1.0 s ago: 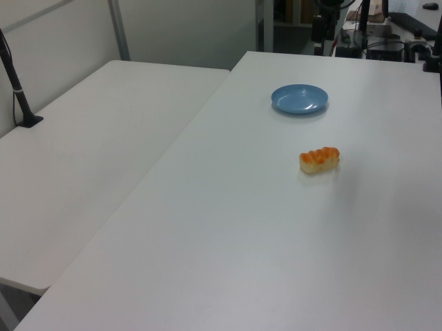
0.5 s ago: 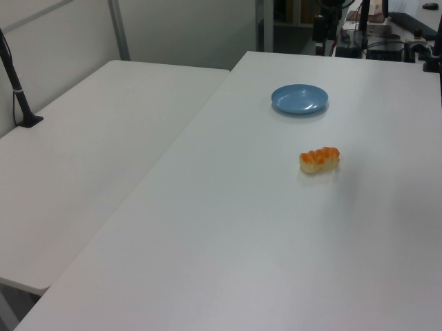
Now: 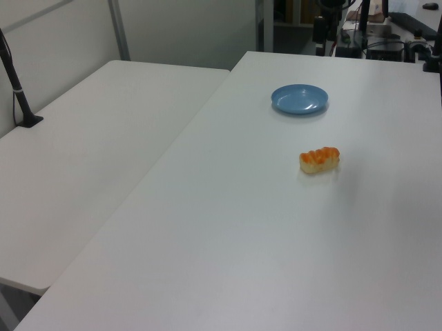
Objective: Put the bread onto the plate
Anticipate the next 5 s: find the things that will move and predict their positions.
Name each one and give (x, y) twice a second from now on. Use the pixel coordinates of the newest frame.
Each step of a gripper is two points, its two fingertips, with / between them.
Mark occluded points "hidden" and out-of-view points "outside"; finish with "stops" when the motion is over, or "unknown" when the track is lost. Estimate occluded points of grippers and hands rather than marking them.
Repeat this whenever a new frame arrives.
orange-topped bread: (320, 160) (320, 160) (320, 160) (320, 160) (319, 159) (313, 138) (303, 94) (298, 83) (295, 95) stops
gripper: (331, 42)/(321, 56) (324, 65)/(324, 81) (323, 118)/(328, 134) (318, 146)/(324, 164) (315, 155)/(319, 165) (307, 135)/(306, 143) (303, 90)/(299, 96) (298, 80)/(293, 85) (296, 91)/(290, 97) (299, 88)/(288, 99) (297, 78)/(285, 91)

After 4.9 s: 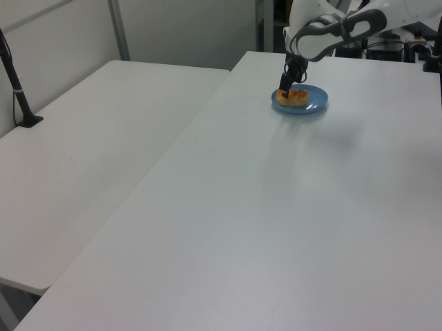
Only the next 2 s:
gripper: (298, 83)/(286, 96) (300, 61)/(287, 74) (307, 50)/(294, 64) (325, 47)/(313, 61) (327, 48)/(314, 62)

